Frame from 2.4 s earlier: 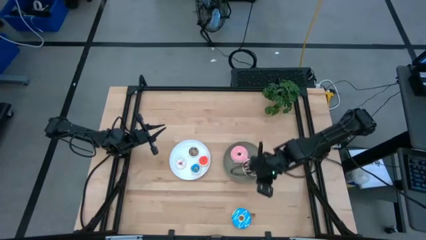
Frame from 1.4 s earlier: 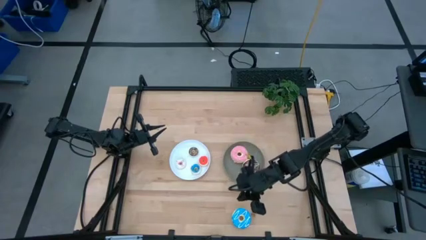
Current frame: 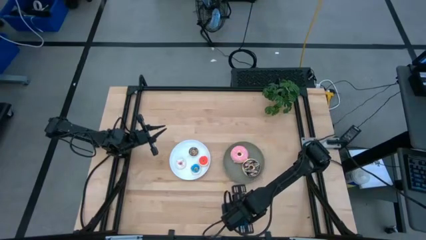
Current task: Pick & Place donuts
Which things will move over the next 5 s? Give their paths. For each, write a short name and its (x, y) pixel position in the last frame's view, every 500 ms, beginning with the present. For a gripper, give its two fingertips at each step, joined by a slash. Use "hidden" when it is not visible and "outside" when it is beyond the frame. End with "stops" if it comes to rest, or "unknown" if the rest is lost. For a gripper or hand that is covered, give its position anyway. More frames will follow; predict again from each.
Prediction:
blue frosted donut: hidden (241, 218) (241, 218) (241, 217) (240, 205) (237, 169) (235, 157) (233, 166) (234, 168) (235, 170) (236, 171)
robot's right gripper: (238, 217)/(236, 206) (240, 218)/(238, 208) (241, 220)/(239, 210) (240, 216)/(239, 211) (236, 200)/(236, 199) (238, 163)/(238, 162) (232, 150)/(232, 150) (231, 163)/(231, 163) (232, 169)/(232, 169) (232, 168)/(232, 167) (233, 169)/(234, 166)

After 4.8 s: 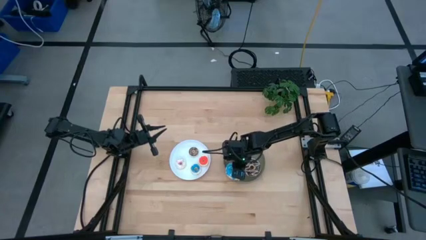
robot's right gripper: (232, 169)/(232, 167) (235, 169)/(236, 164) (236, 164)/(237, 158) (236, 169)/(238, 162) (236, 170)/(239, 159) (235, 168)/(239, 156) (243, 154)/(247, 143) (261, 137)/(264, 128) (263, 143)/(263, 142) (270, 143)/(270, 143) (268, 144)/(268, 144)

